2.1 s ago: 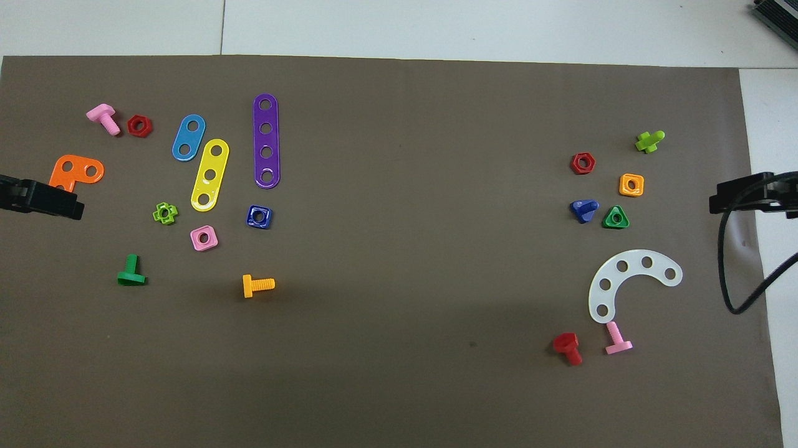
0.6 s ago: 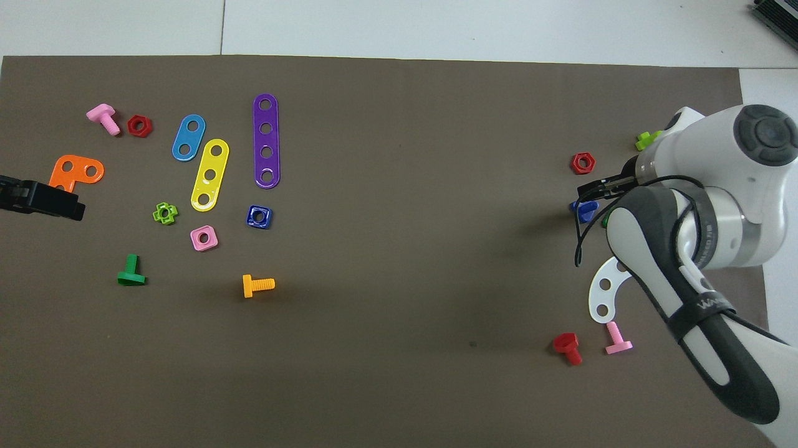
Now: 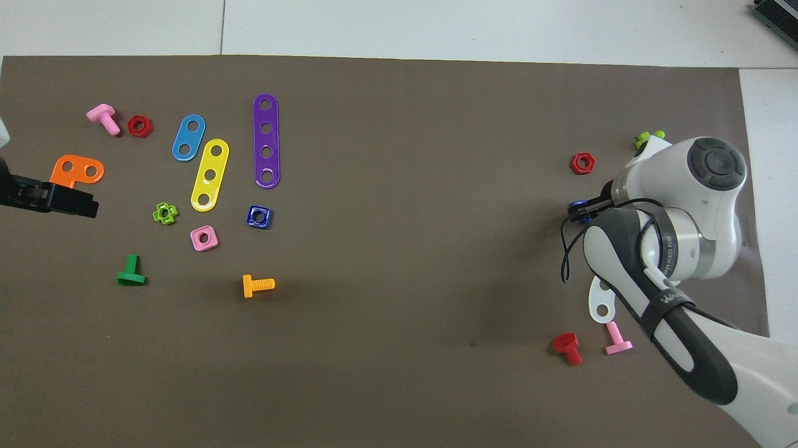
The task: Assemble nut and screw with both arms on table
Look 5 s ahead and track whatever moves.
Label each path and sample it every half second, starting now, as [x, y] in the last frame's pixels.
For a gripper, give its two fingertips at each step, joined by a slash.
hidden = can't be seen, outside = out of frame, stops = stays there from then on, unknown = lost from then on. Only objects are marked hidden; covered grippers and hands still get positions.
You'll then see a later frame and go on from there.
blue screw: [583, 210] [583, 209] [581, 208] [567, 200] [536, 183] hidden hidden [375, 209] stops
blue square nut: [258, 217] [258, 217] [258, 217] [258, 217] [258, 217] [258, 217] [258, 217] [259, 217] [266, 212] [276, 205] [285, 197]
robot's left gripper: [88, 207]/[22, 198] [182, 205]/[125, 194] [225, 189]/[176, 186] [256, 194]/[213, 190] [265, 205]/[227, 201] [272, 210]/[234, 206] [272, 217]/[237, 213] [273, 217]/[242, 213] [271, 219]/[247, 216] [270, 218]/[249, 215] [292, 199]/[271, 196]
robot's right gripper: [607, 205]/[576, 214] [595, 209]/[575, 214] [595, 207]/[579, 212] [592, 205]/[584, 207] [524, 179]/[514, 180] [399, 210]/[390, 209] [382, 212]/[373, 212] [422, 185]/[380, 178] [615, 134]/[556, 128] [751, 178]/[684, 170] [761, 211]/[695, 205]

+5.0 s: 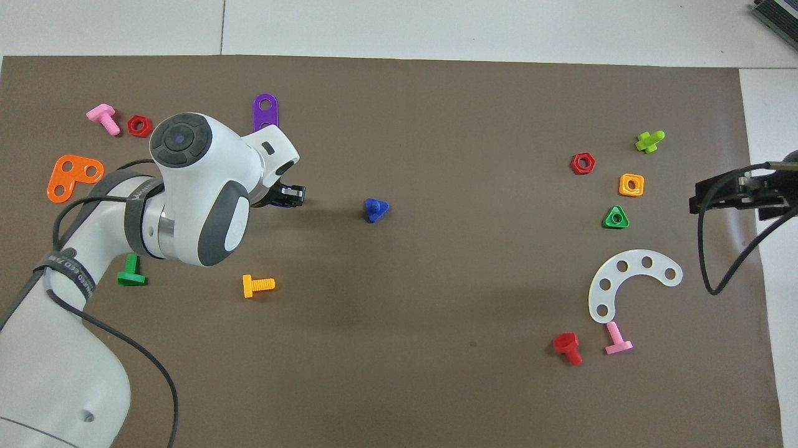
blue square nut: [286, 197] [350, 188] [384, 194] [385, 201] [385, 208] [384, 211] [383, 215] stops
robot's left gripper: [295, 198]/[273, 195] [359, 187]/[337, 185] [387, 198]/[364, 195] [386, 204]/[364, 202] [387, 211]/[365, 208] [386, 213]/[364, 211] [388, 216]/[367, 213] [387, 218]/[364, 215] [396, 214]/[355, 209] [316, 158]/[271, 158] [151, 138]/[102, 135]

